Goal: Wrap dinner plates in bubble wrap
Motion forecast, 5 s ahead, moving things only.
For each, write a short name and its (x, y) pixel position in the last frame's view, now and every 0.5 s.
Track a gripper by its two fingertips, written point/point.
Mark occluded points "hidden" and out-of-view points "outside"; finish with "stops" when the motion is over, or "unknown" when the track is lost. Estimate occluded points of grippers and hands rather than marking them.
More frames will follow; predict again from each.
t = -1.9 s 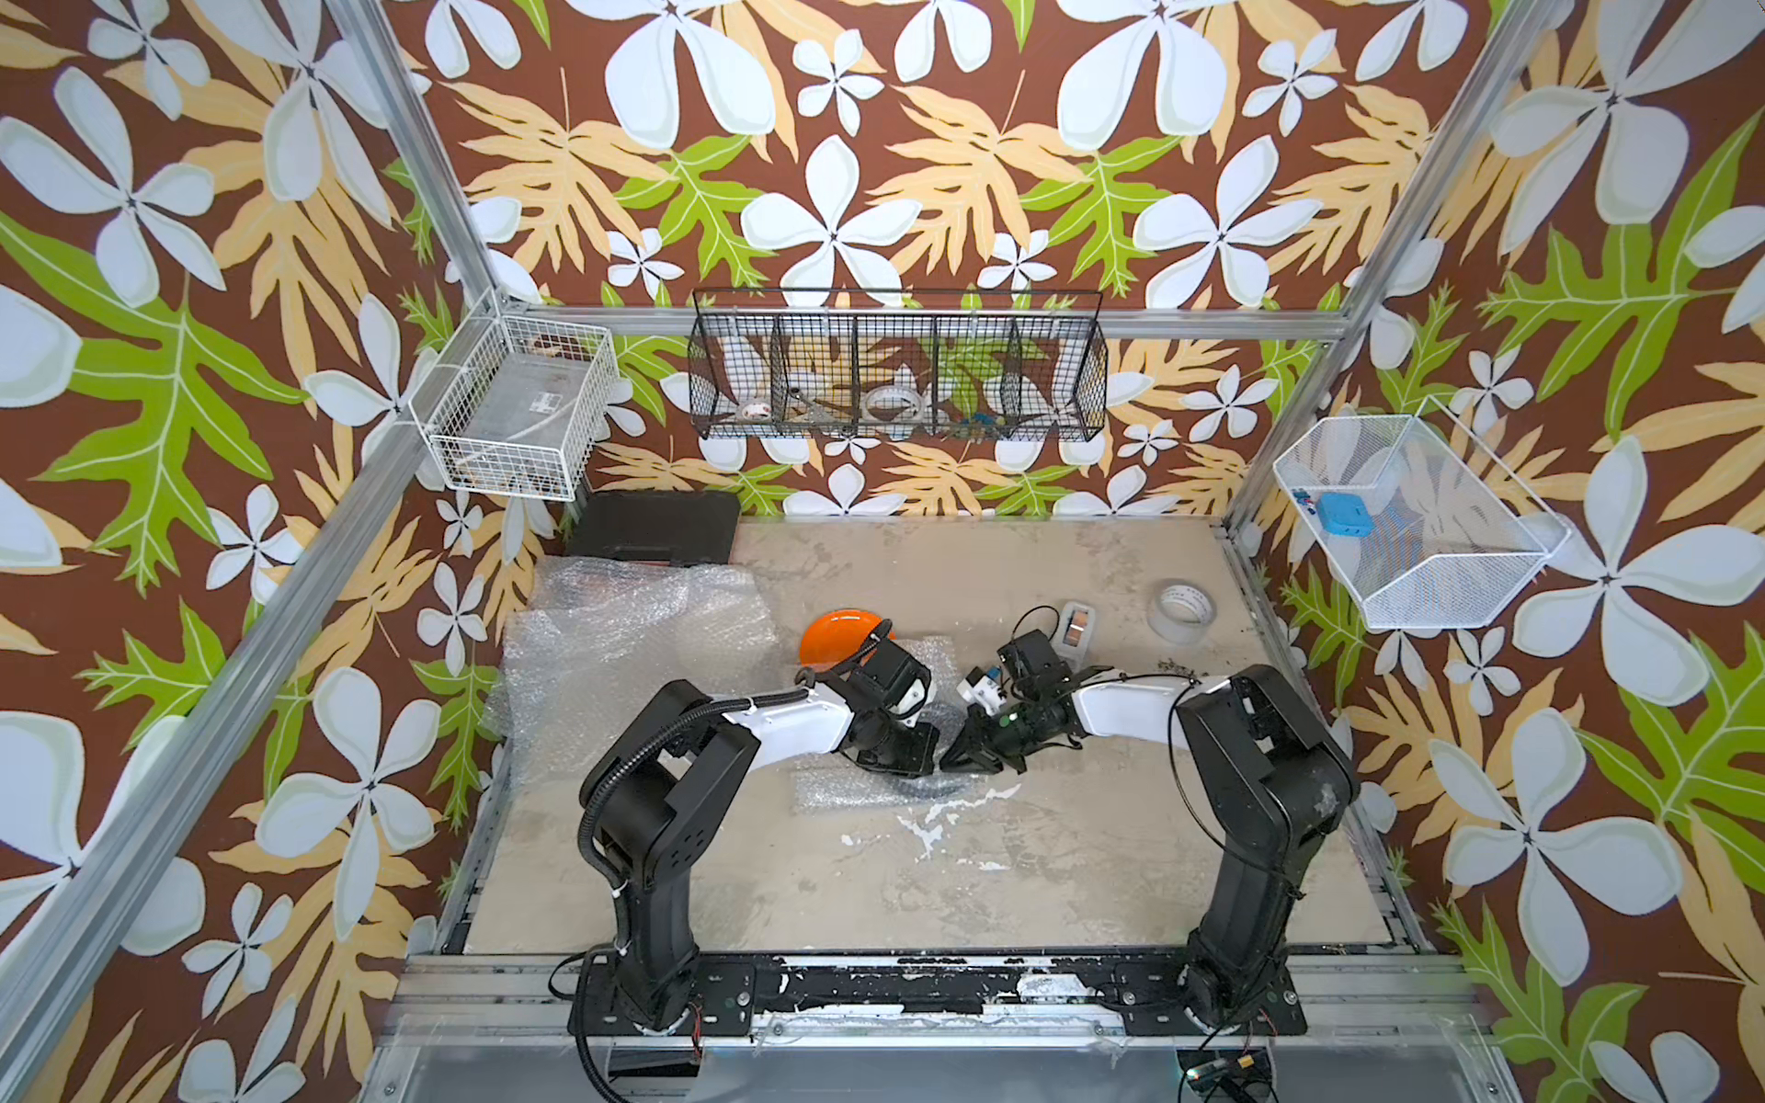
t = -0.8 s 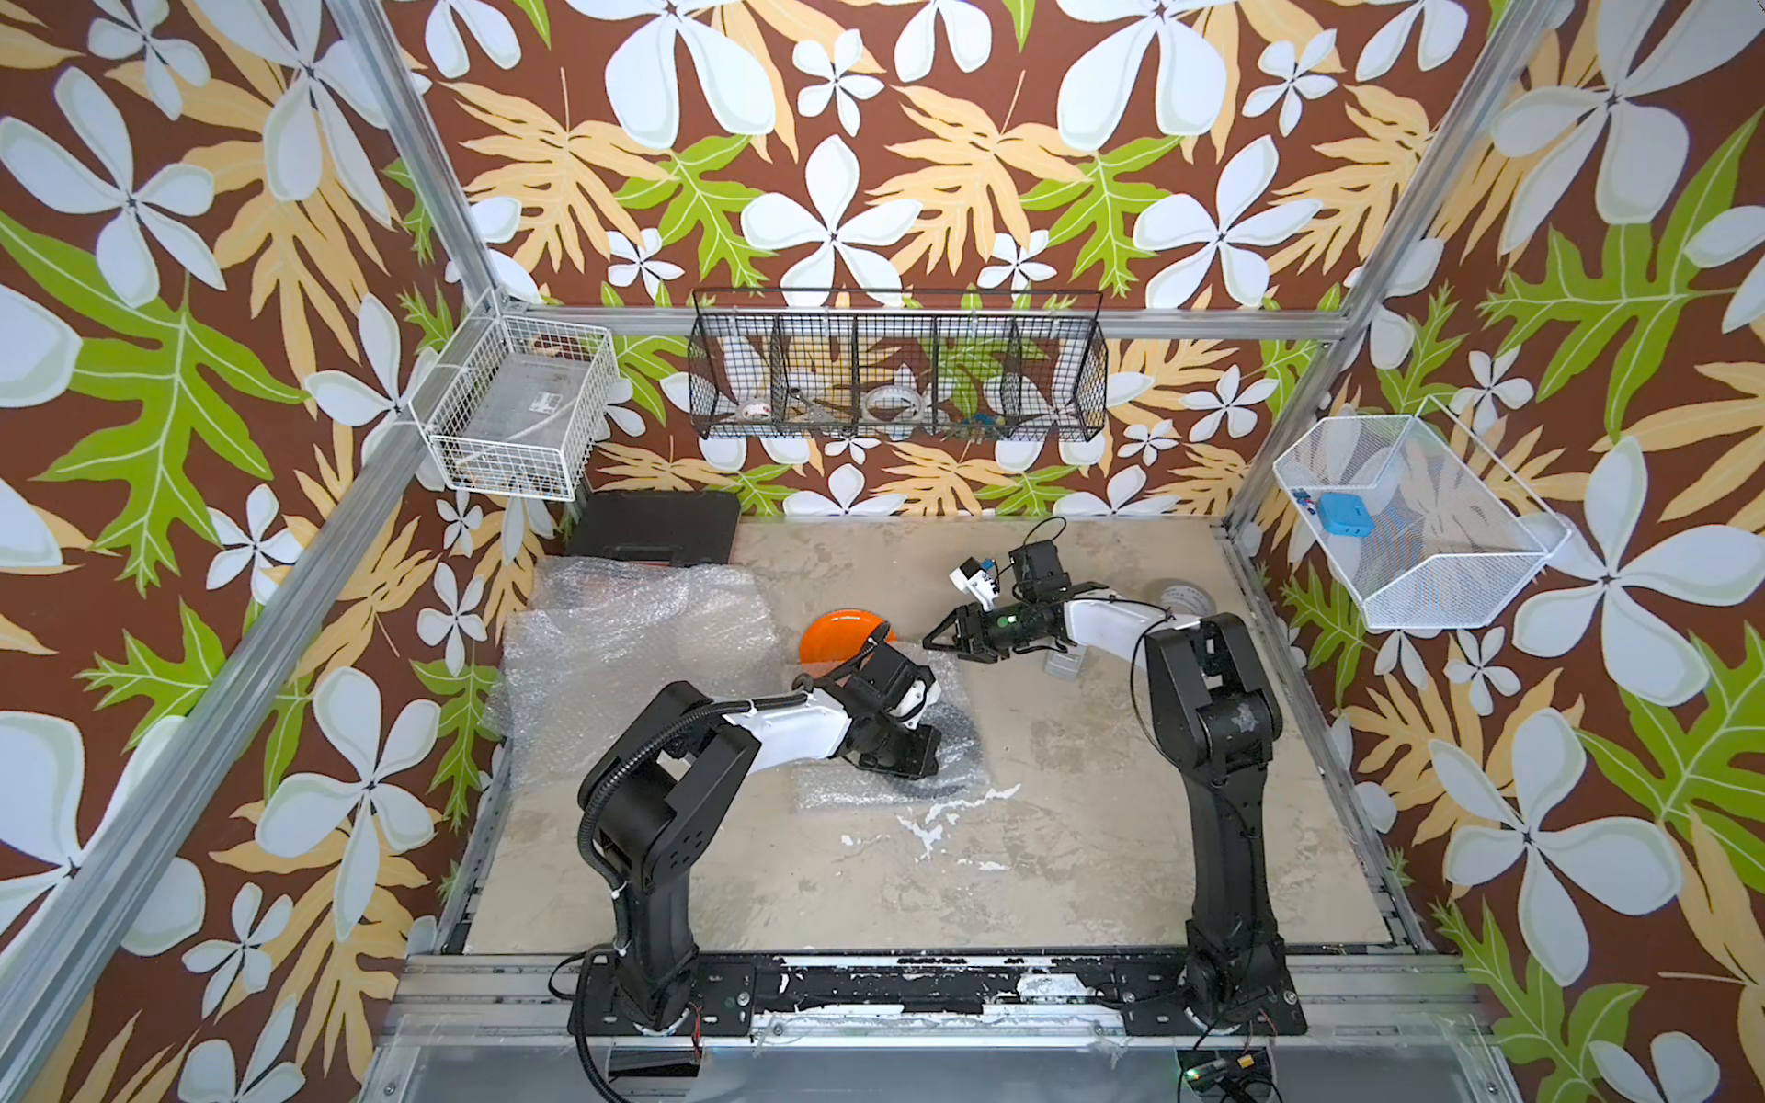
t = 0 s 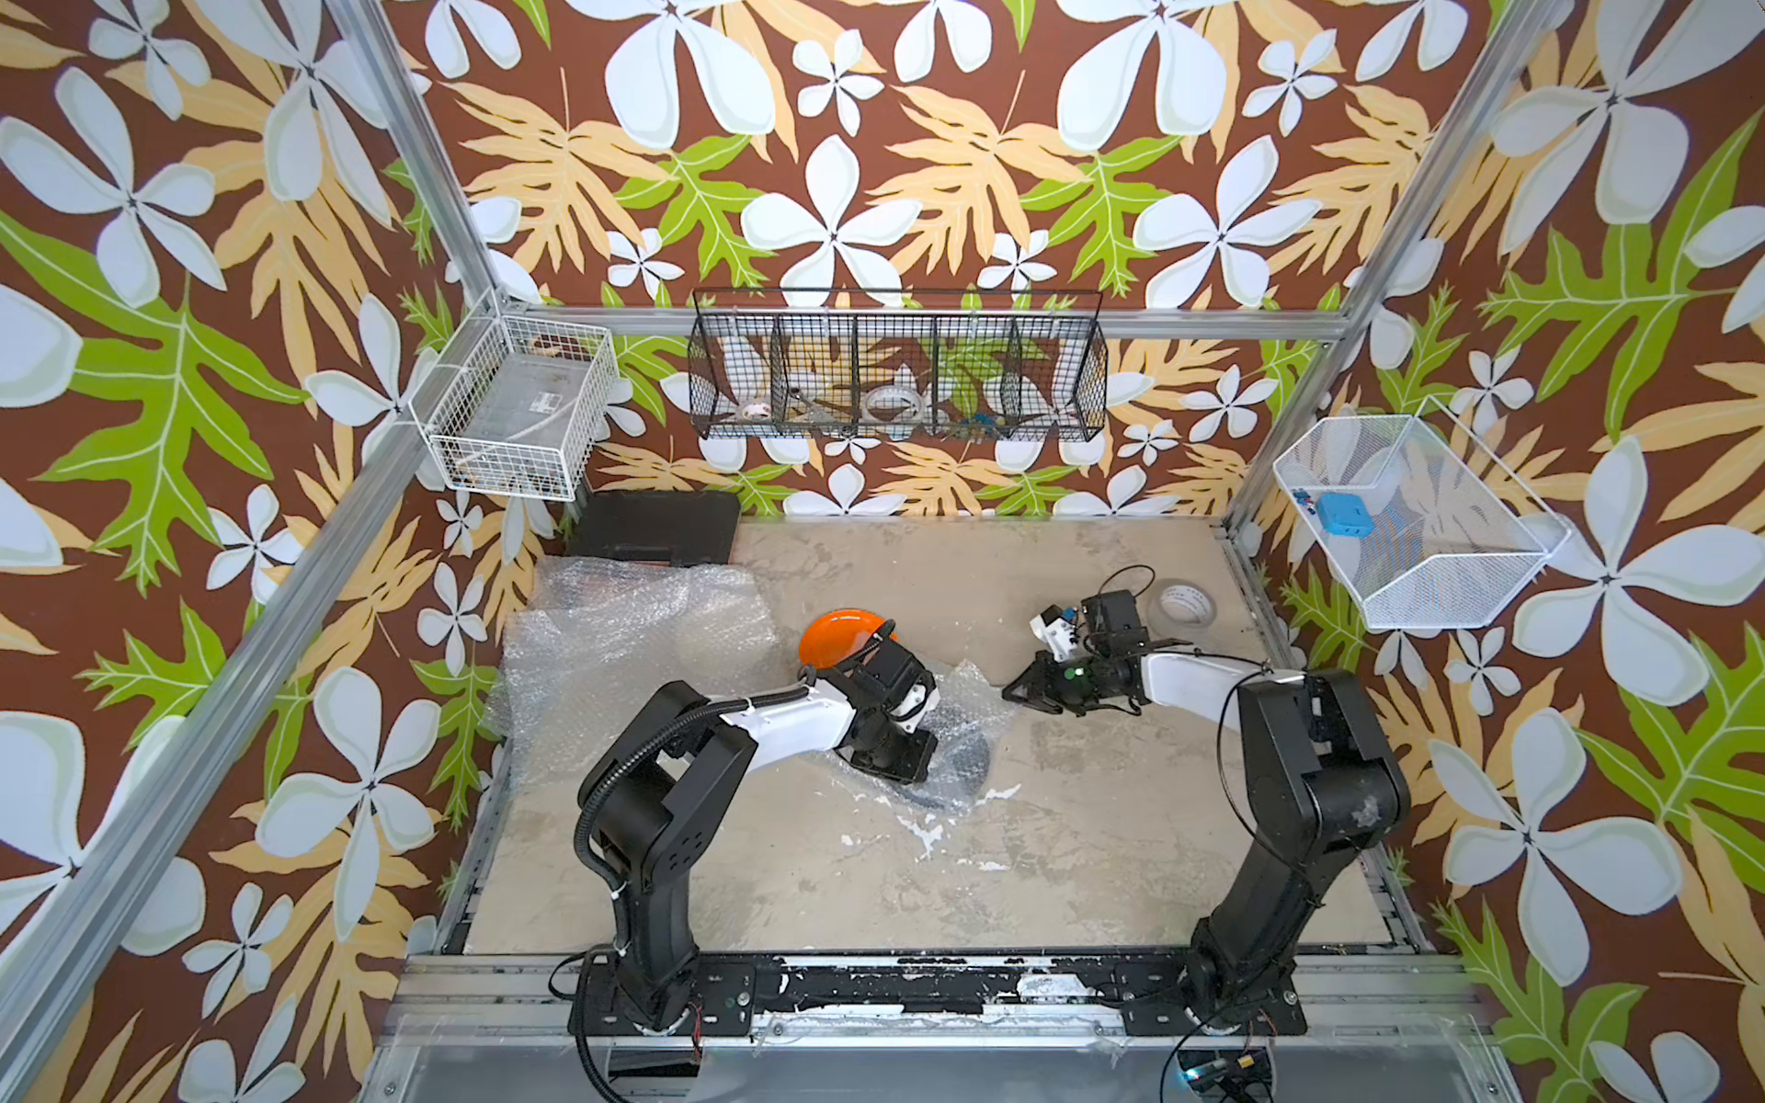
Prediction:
dark grey plate: (938, 758) (935, 764) (935, 791) stops
robot's right gripper: (1002, 695)/(1003, 695) (947, 748)/(948, 748) (926, 810)/(927, 810) (923, 809)/(923, 809) (956, 728)/(971, 735) (1022, 732)/(1042, 750) (986, 719)/(1002, 735) (951, 688)/(968, 708) (948, 685)/(966, 698) (959, 698)/(963, 700) (975, 679)/(977, 680)

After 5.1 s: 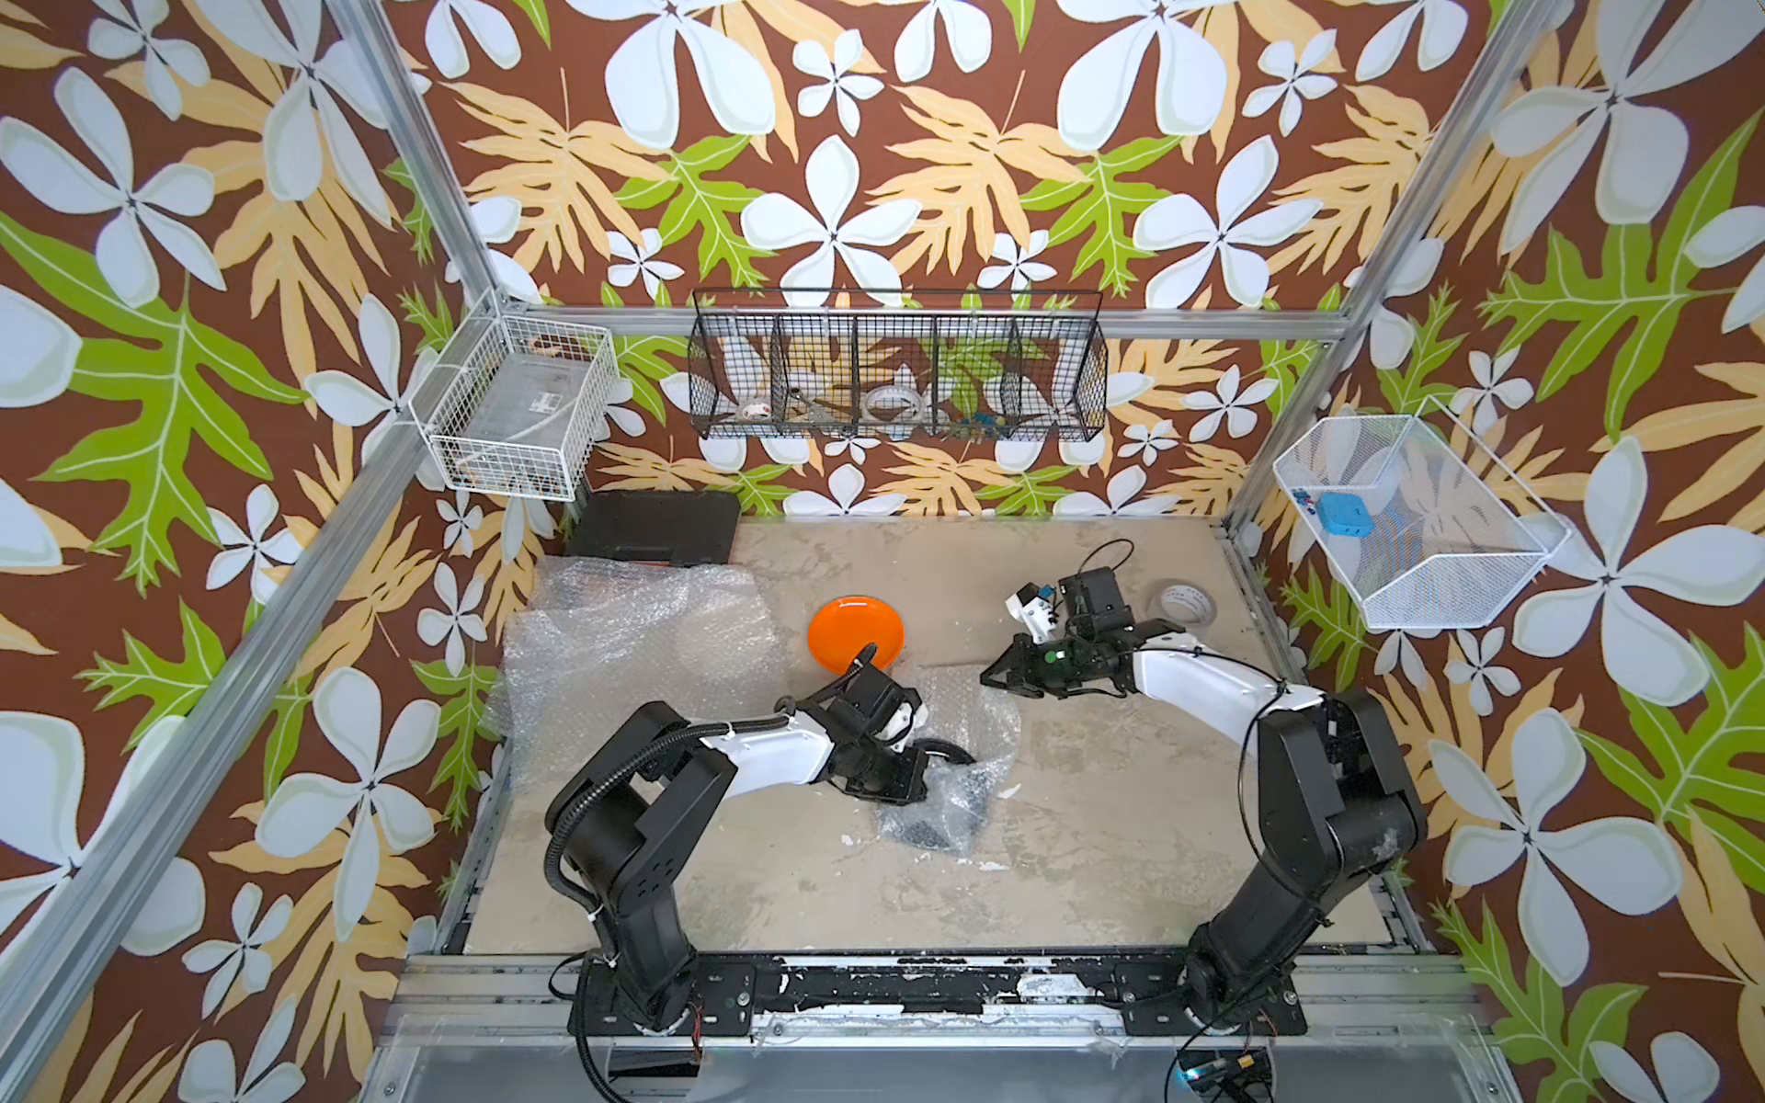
robot's left gripper: (921, 802)/(921, 802) (923, 802)/(923, 802) (913, 795)/(913, 795) (862, 676)/(885, 671) (832, 678)/(868, 671) (864, 682)/(865, 682) (910, 734)/(910, 734) (911, 769)/(912, 769) (910, 769)/(910, 769) (930, 753)/(931, 753) (928, 797)/(929, 797)
robot's right gripper: (981, 679)/(981, 679) (935, 768)/(936, 769) (915, 828)/(916, 828) (914, 827)/(915, 827) (916, 824)/(917, 825) (915, 824)/(916, 824) (908, 790)/(909, 791) (909, 775)/(916, 779) (935, 794)/(935, 794) stops

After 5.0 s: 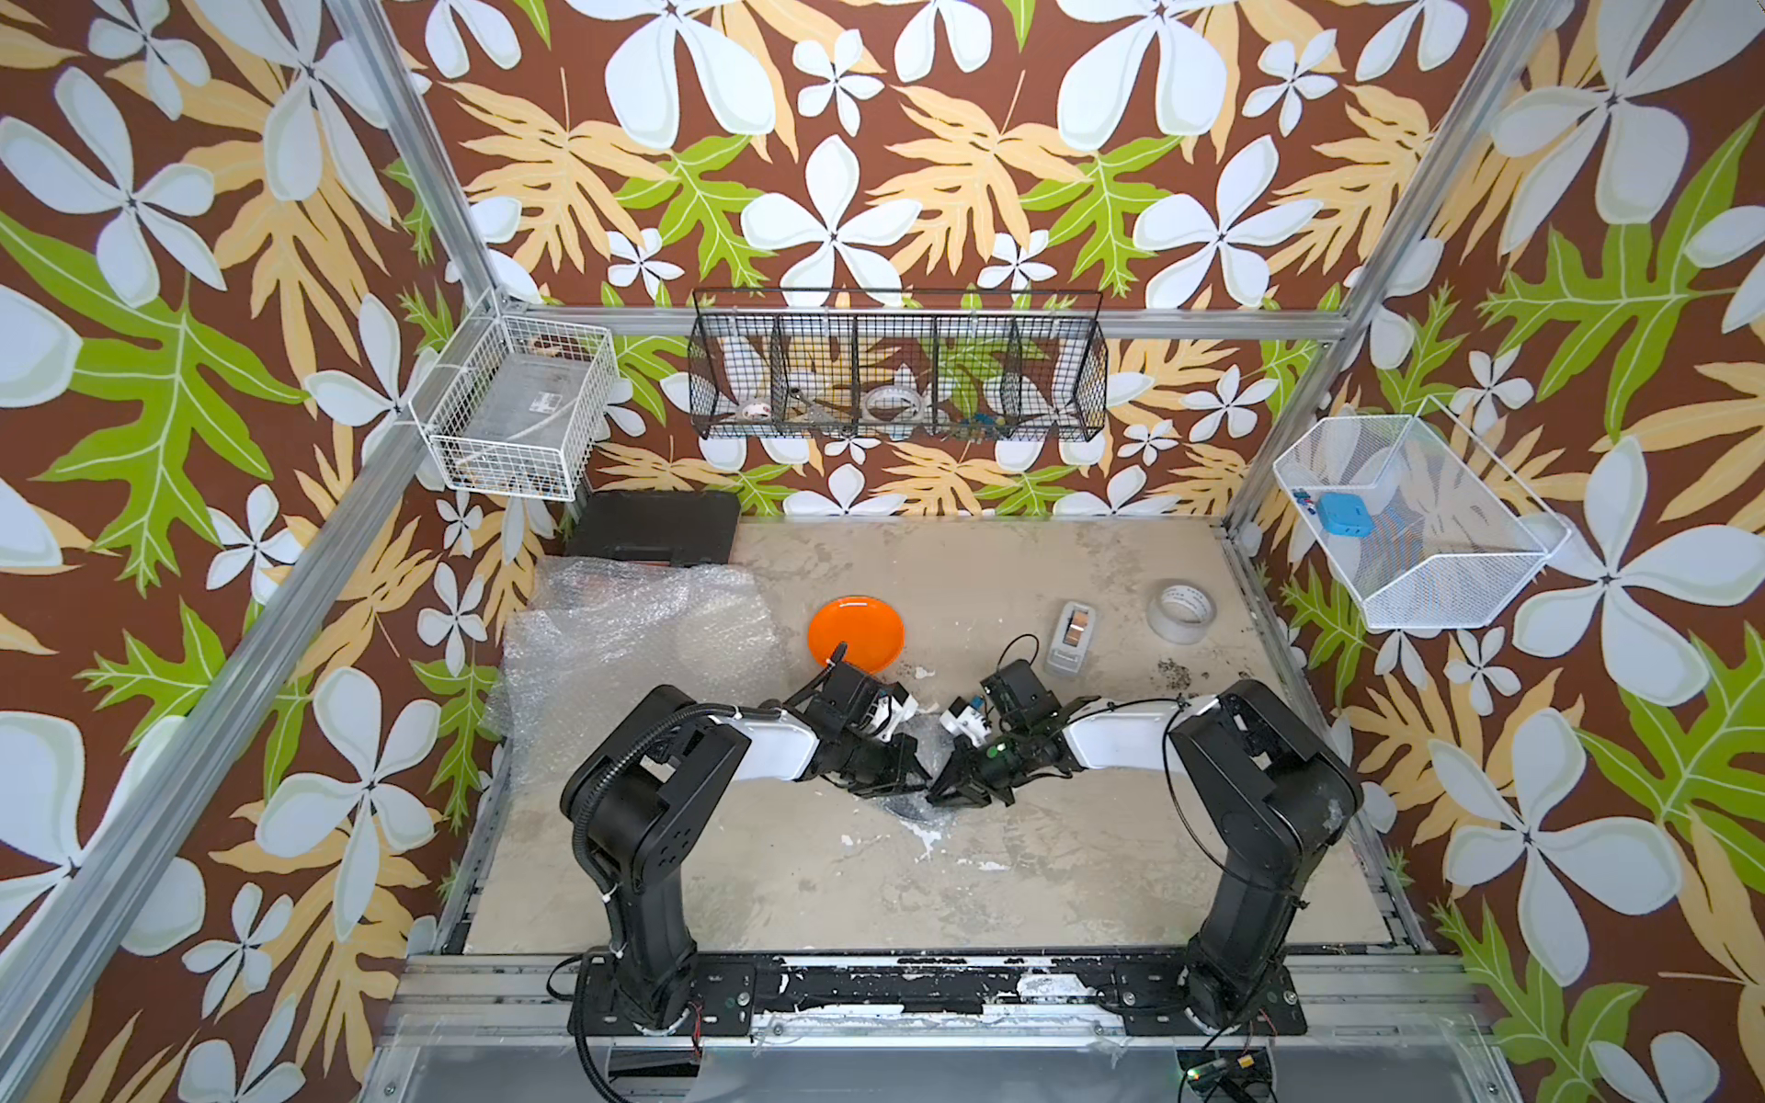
robot's left gripper: (928, 797)/(929, 797) (929, 799)/(929, 799) (913, 800)/(924, 798) (912, 763)/(916, 763) (920, 785)/(920, 785) (903, 785)/(904, 785) (909, 807)/(911, 807) (915, 793)/(915, 793) stops
robot's right gripper: (926, 801)/(927, 801) (936, 756)/(936, 756) (929, 792)/(930, 792) (934, 787)/(934, 788) (919, 777)/(920, 777) (928, 814)/(928, 814) (924, 789)/(925, 788) (932, 780)/(932, 779) (943, 802)/(943, 802) (984, 705)/(990, 707) (1082, 616)/(1096, 633)

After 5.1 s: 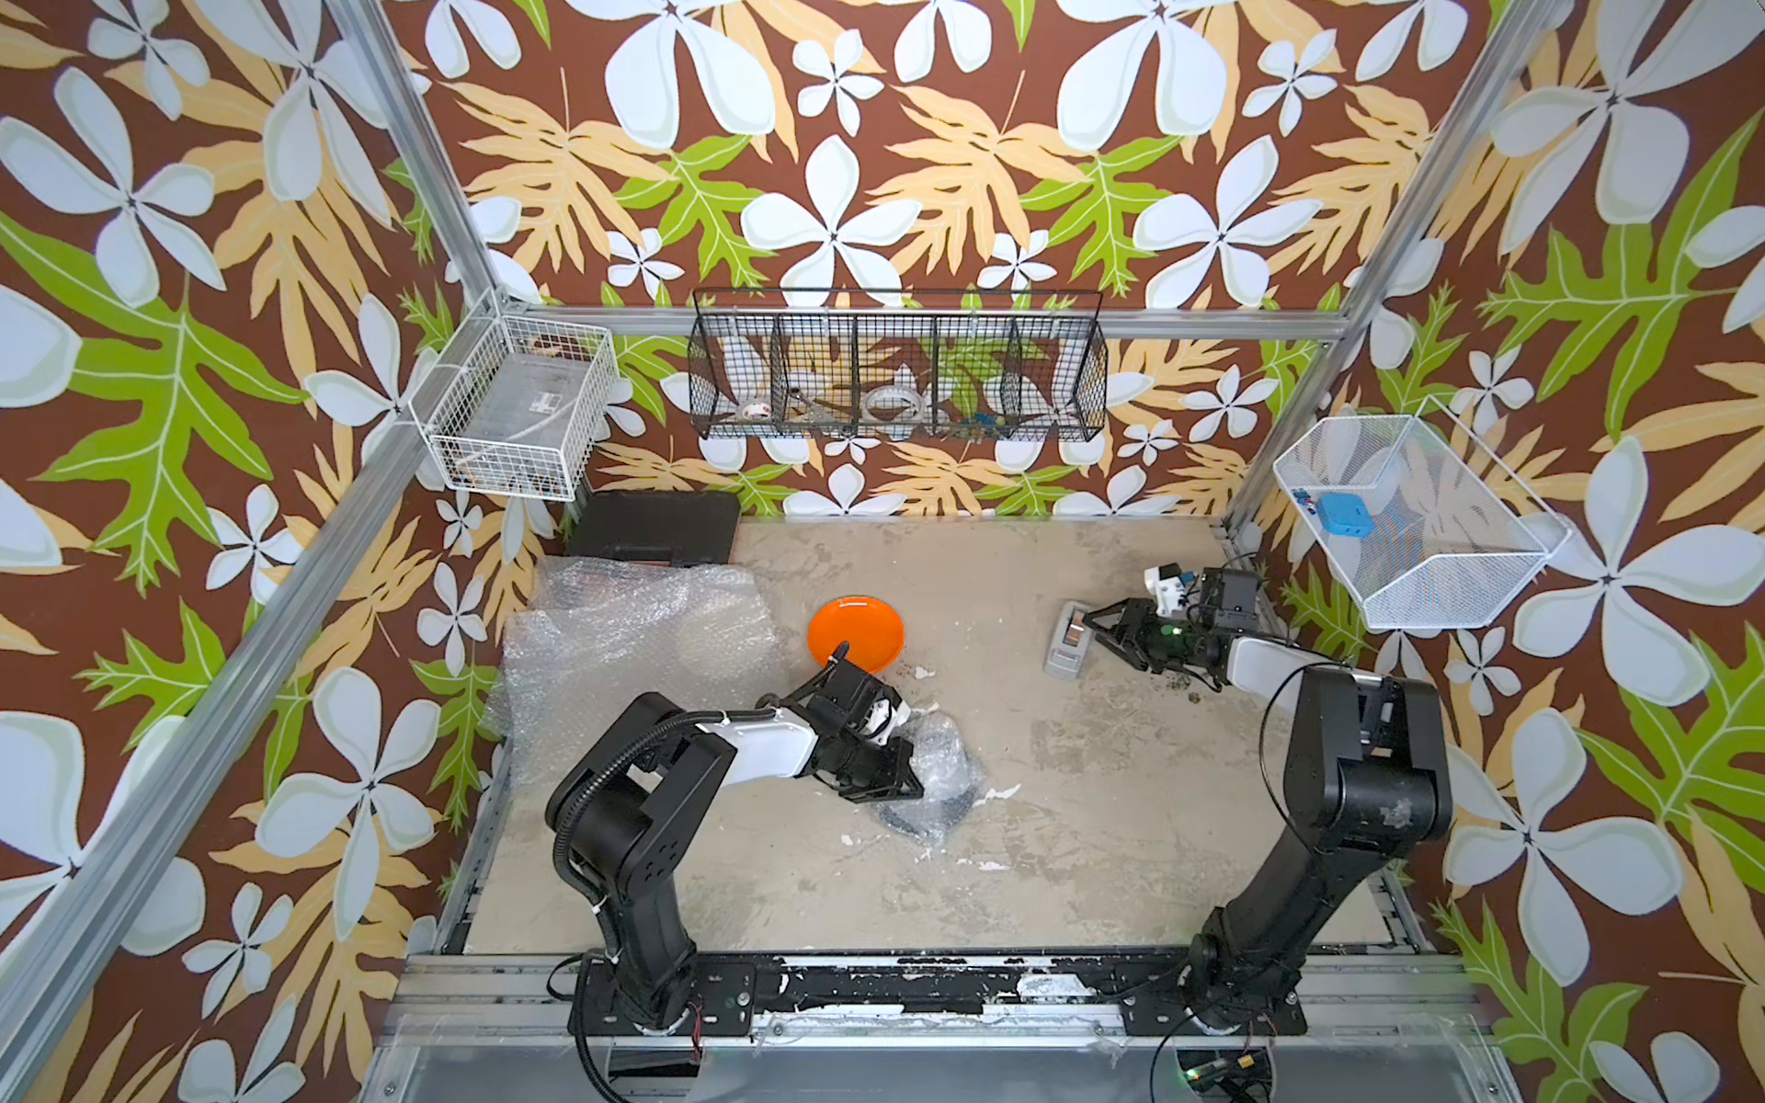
robot's right gripper: (1083, 618)/(1095, 634) (1071, 637)/(1079, 652) (1062, 637)/(1068, 650) (1063, 643)/(1065, 648) (1065, 645)/(1066, 645) (1053, 657)/(1054, 658) (1034, 734)/(1034, 734) (1019, 787)/(1024, 795) (1071, 685)/(1080, 699) (1060, 668)/(1069, 682) (1049, 661)/(1056, 673)

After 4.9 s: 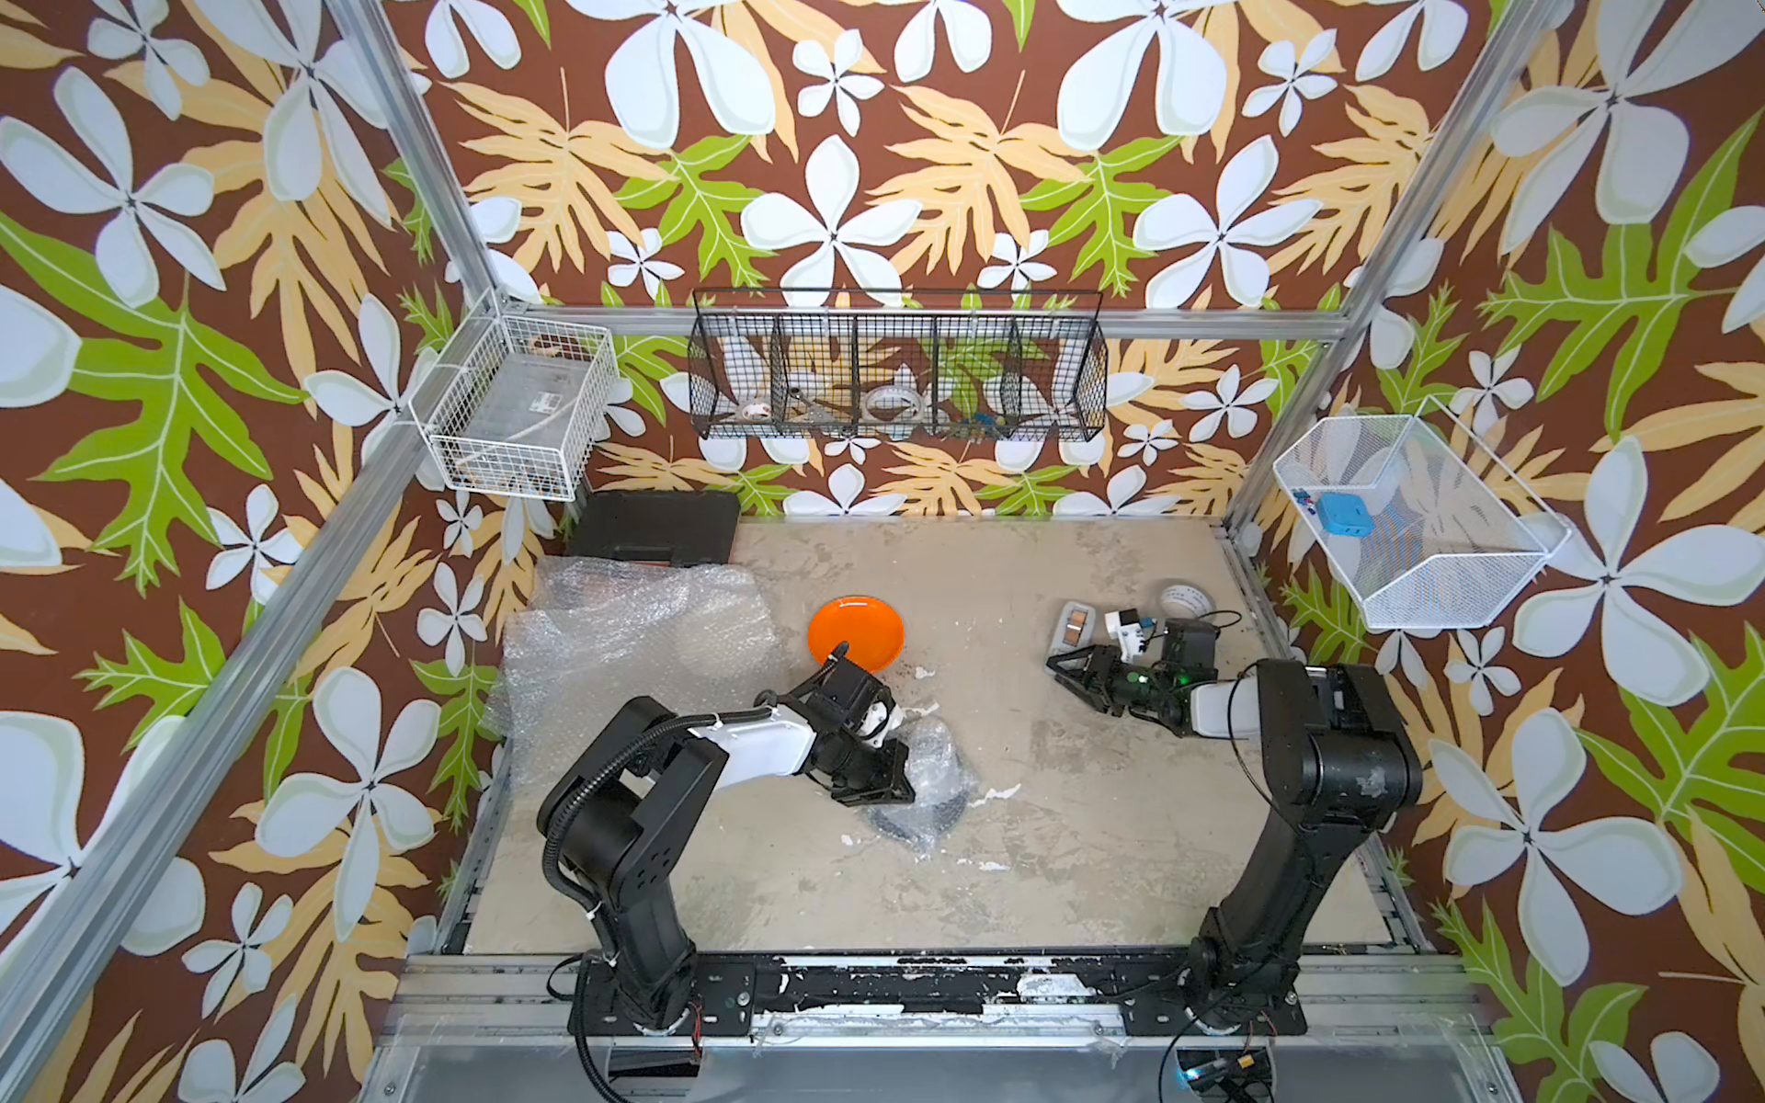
robot's right gripper: (1049, 661)/(1057, 674) (1051, 662)/(1055, 669) (1053, 667)/(1053, 668) (1062, 680)/(1062, 680) (1037, 661)/(1037, 661) (991, 736)/(992, 736) (942, 789)/(942, 788) (908, 756)/(908, 756) (895, 734)/(895, 734) (902, 725)/(917, 719) (936, 690)/(959, 684)

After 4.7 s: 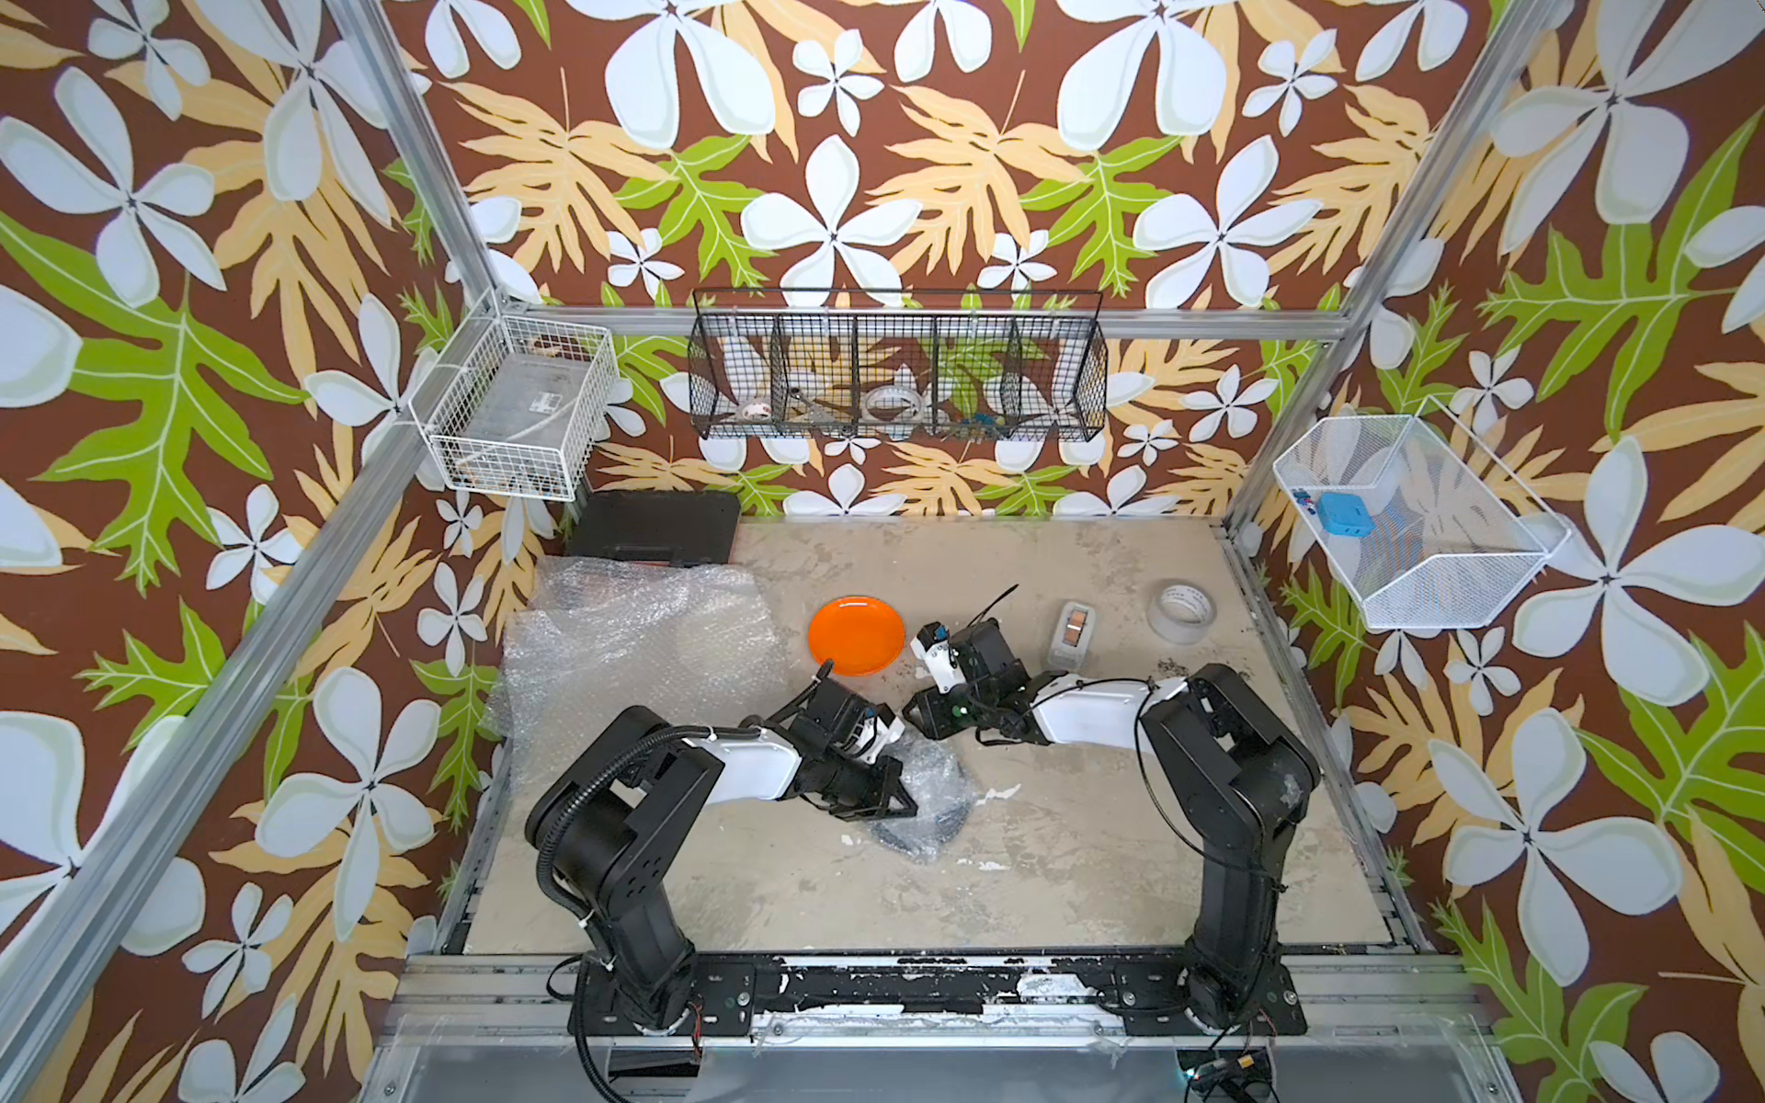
dark grey plate: (918, 800) (918, 800) (918, 800) (918, 800) (918, 800) (918, 800) (916, 802) (916, 802) (914, 786) (936, 690) (948, 595)
clear bubble wrap sheet: (918, 794) (918, 794) (918, 794) (918, 794) (918, 794) (918, 795) (916, 797) (916, 797) (914, 780) (936, 687) (948, 592)
robot's left gripper: (912, 818)/(912, 818) (913, 816)/(913, 816) (912, 815)/(913, 815) (913, 814)/(913, 814) (913, 815)/(913, 815) (912, 816)/(913, 816) (911, 815)/(911, 815) (910, 816)/(910, 816) (906, 810)/(906, 810) (874, 680)/(897, 677) (812, 684)/(836, 680)
robot's right gripper: (905, 713)/(925, 705) (927, 699)/(929, 698) (921, 755)/(922, 755) (927, 801)/(928, 801) (937, 828)/(938, 828) (946, 826)/(947, 826) (937, 830)/(951, 841) (934, 832)/(945, 843) (943, 825)/(944, 826) (970, 738)/(970, 738) (977, 601)/(978, 602)

